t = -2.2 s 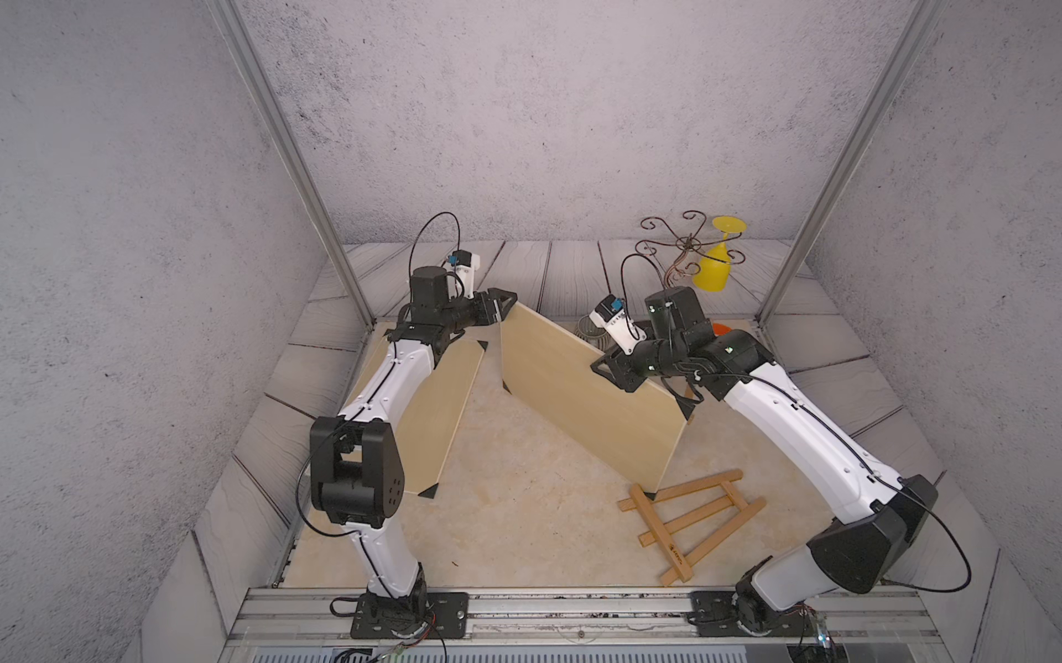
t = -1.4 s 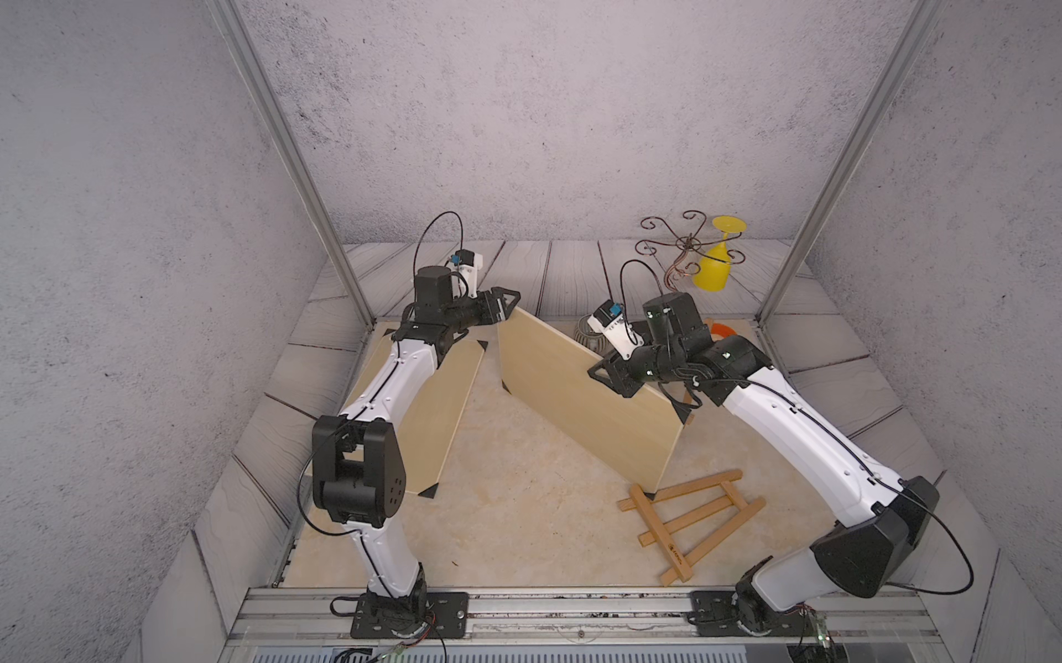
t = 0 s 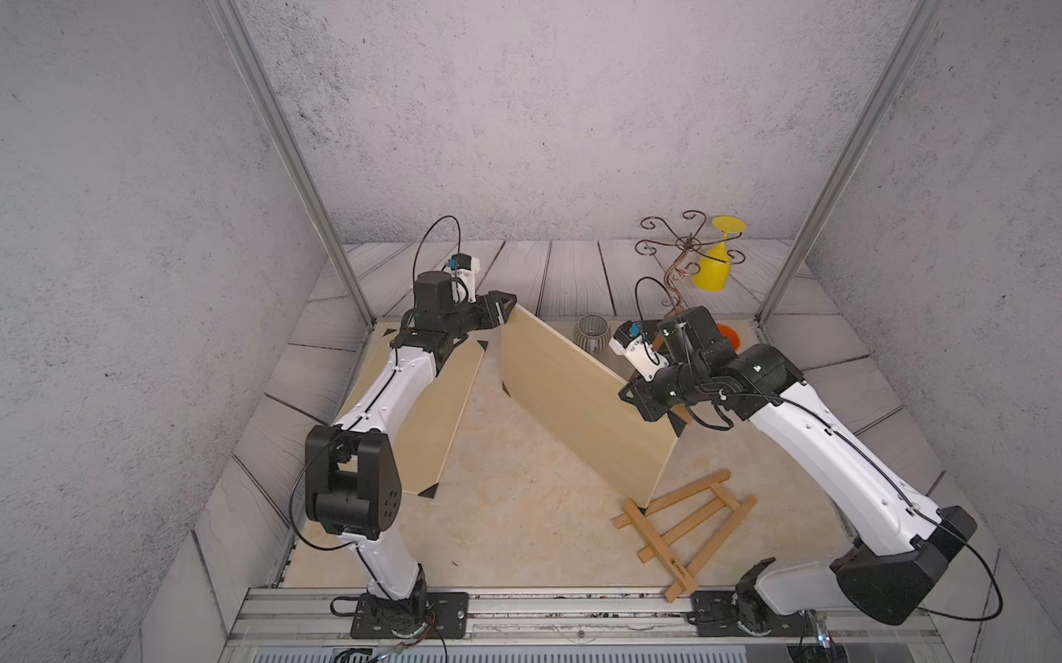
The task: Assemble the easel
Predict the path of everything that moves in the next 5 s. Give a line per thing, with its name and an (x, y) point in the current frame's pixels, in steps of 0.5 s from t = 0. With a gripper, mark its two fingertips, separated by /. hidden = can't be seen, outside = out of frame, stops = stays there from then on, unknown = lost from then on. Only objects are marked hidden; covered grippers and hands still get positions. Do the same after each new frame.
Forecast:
wooden board with black corners: (582, 404) (599, 384) (626, 354) (660, 340) (677, 340) (684, 341) stops
robot's left gripper: (496, 301)/(516, 298) (478, 291)/(502, 287) (480, 301)/(503, 297) (513, 339)/(538, 337) (535, 358)/(564, 359) (539, 379)/(571, 383) (533, 394)/(566, 401) (530, 397)/(564, 405) stops
robot's right gripper: (623, 394)/(626, 392) (636, 379)/(639, 376) (670, 350)/(673, 347) (715, 332)/(718, 329) (732, 331)/(735, 329) (741, 329)/(743, 327) stops

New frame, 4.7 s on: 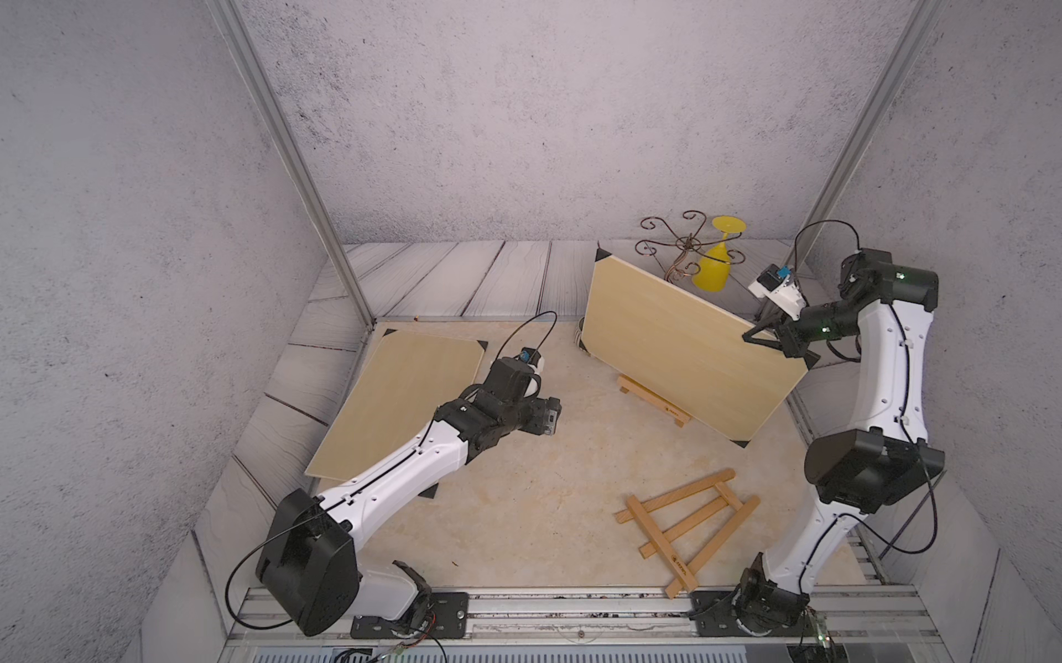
robot's left gripper: (524, 400)/(560, 409) (523, 399)/(558, 408) (520, 399)/(556, 408) (519, 399)/(554, 407) (518, 398)/(554, 406) (517, 400)/(553, 408) (517, 401)/(553, 408) (517, 403)/(552, 410) (517, 404)/(553, 411) (535, 429)/(569, 439) (540, 449)/(573, 463)
robot's right gripper: (742, 337)/(744, 335) (739, 336)/(741, 334) (738, 334)/(740, 332) (736, 327)/(741, 323) (735, 328)/(742, 322) (733, 331)/(744, 322) (732, 332)/(751, 317) (725, 328)/(759, 306) (686, 330)/(727, 311) (669, 396)/(717, 399) (676, 483)/(725, 501)

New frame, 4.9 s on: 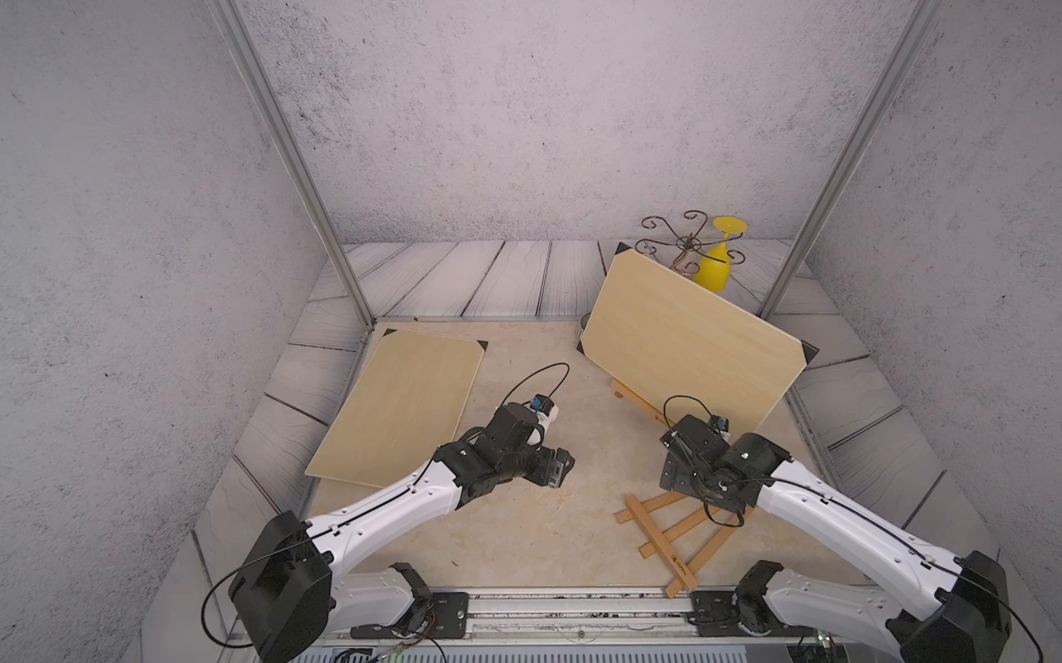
small wooden easel: (687, 525) (687, 525) (687, 525) (682, 523) (662, 515) (635, 507) (607, 484) (604, 457) (599, 448) (596, 437) (596, 436)
robot's left gripper: (541, 449)/(574, 463) (537, 454)/(569, 469) (532, 452)/(565, 467) (522, 447)/(557, 461) (511, 443)/(548, 456) (498, 442)/(537, 453) (457, 442)/(499, 443) (468, 451)/(507, 453) (520, 443)/(554, 458) (537, 441)/(568, 461) (516, 427)/(554, 437)
robot's right gripper: (673, 475)/(723, 492) (671, 485)/(709, 512) (663, 480)/(686, 502) (661, 489)/(674, 502) (637, 486)/(644, 494) (607, 485)/(615, 491) (573, 469)/(581, 472) (569, 457)/(576, 457) (565, 448)/(572, 448) (563, 439)/(569, 439) (574, 440)/(580, 440)

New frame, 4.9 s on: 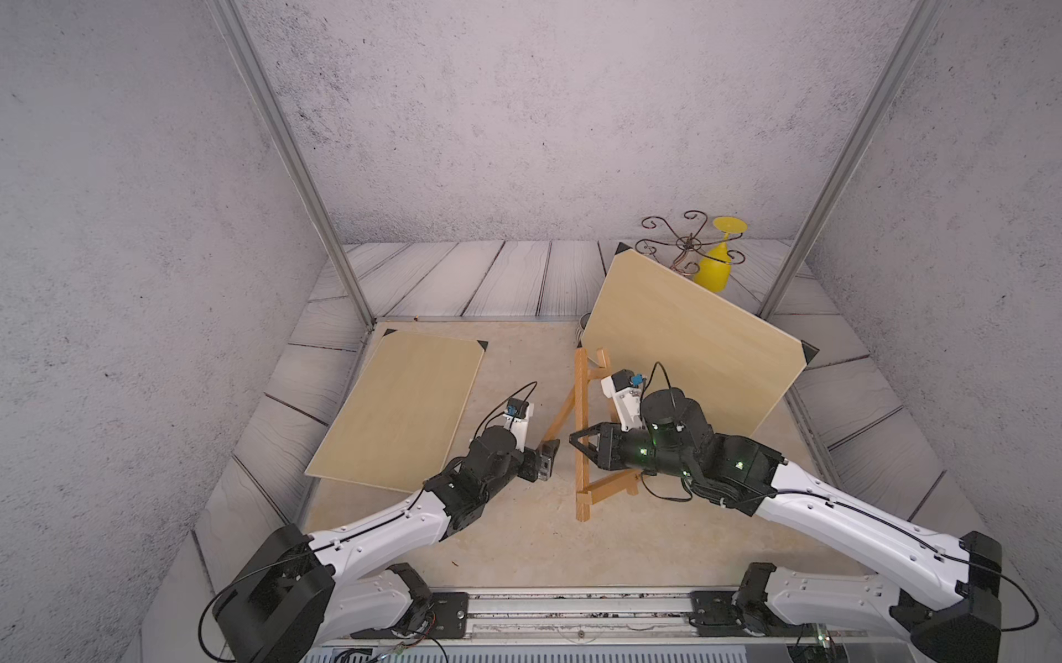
small wooden easel: (596, 436) (597, 436) (595, 430) (590, 405) (573, 394) stops
robot's left gripper: (520, 429)/(557, 441) (512, 430)/(551, 438) (508, 439)/(545, 449) (464, 462)/(505, 465) (432, 470)/(478, 466) (431, 468)/(476, 463) (426, 467)/(472, 460) (427, 466)/(472, 458) (427, 465)/(472, 457) (435, 459)/(481, 454) (469, 451)/(512, 452)
robot's right gripper: (571, 438)/(578, 438) (576, 444)/(582, 443) (573, 434)/(581, 433) (566, 409)/(574, 409) (540, 398)/(549, 398) (539, 394)/(547, 394) (537, 397)/(545, 397) (535, 400)/(551, 400) (529, 412)/(553, 411) (548, 418)/(580, 415) (603, 438)/(635, 436)

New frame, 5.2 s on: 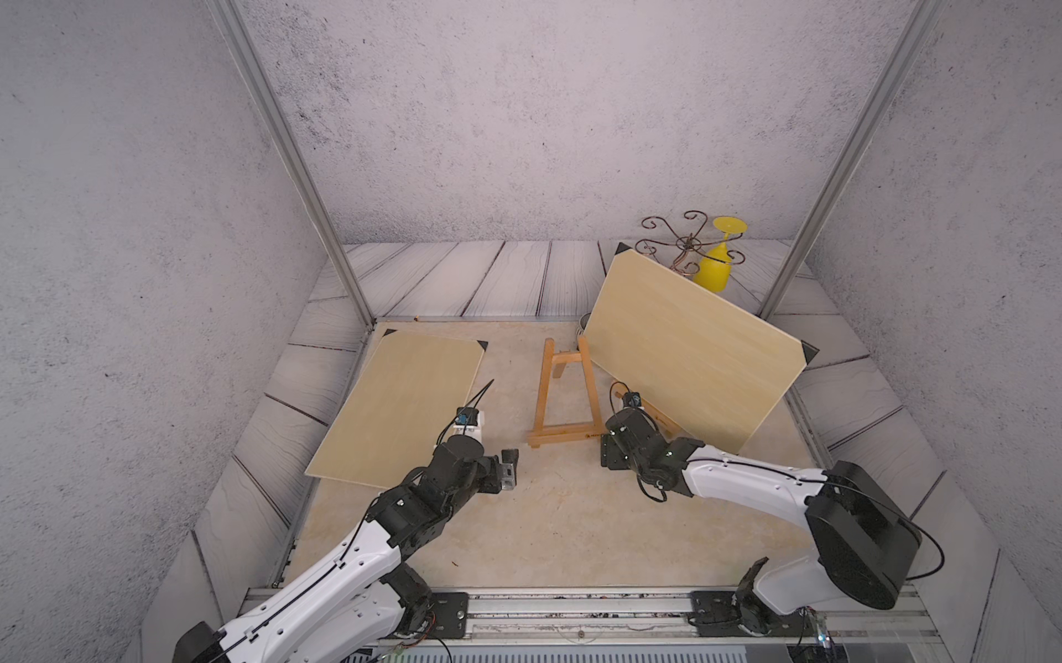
robot's left gripper: (473, 451)/(516, 452) (466, 448)/(508, 446) (447, 449)/(490, 442) (410, 424)/(453, 412) (389, 370)/(427, 373) (372, 385)/(406, 385) (351, 389)/(385, 388) (345, 394)/(378, 390) (357, 403)/(387, 396) (347, 413)/(377, 403) (341, 410)/(371, 399)
robot's right gripper: (603, 443)/(635, 442) (582, 441)/(608, 440) (567, 433)/(594, 433) (544, 461)/(577, 455) (524, 468)/(557, 458) (510, 466)/(542, 454) (499, 474)/(531, 460) (496, 473)/(529, 458) (495, 473)/(528, 457) (504, 479)/(536, 463) (505, 476)/(537, 460)

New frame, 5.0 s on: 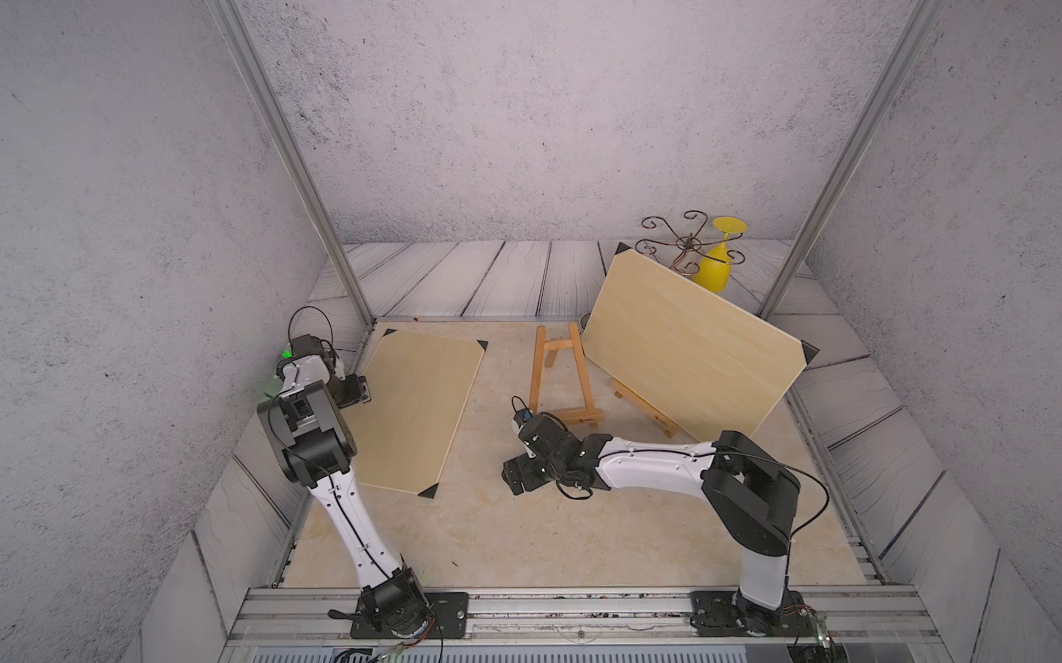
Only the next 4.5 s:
wooden board with black corners: (403, 409) (408, 411) (413, 412) (418, 412) (421, 413) (445, 419) (446, 419) (446, 419) (453, 421) (453, 431)
robot's left gripper: (341, 410)/(371, 399) (346, 411)/(375, 400) (366, 412)/(396, 401) (357, 409)/(387, 398) (359, 412)/(388, 401) (383, 433)/(412, 420) (376, 431)/(405, 414) (383, 439)/(409, 417) (391, 447)/(414, 422) (388, 478)/(413, 449)
robot's right gripper: (504, 475)/(537, 460) (505, 474)/(538, 458) (508, 474)/(541, 458) (508, 473)/(542, 458) (503, 469)/(537, 454) (502, 479)/(537, 467) (485, 466)/(524, 460) (484, 463)/(522, 459) (484, 470)/(522, 465) (491, 480)/(529, 474)

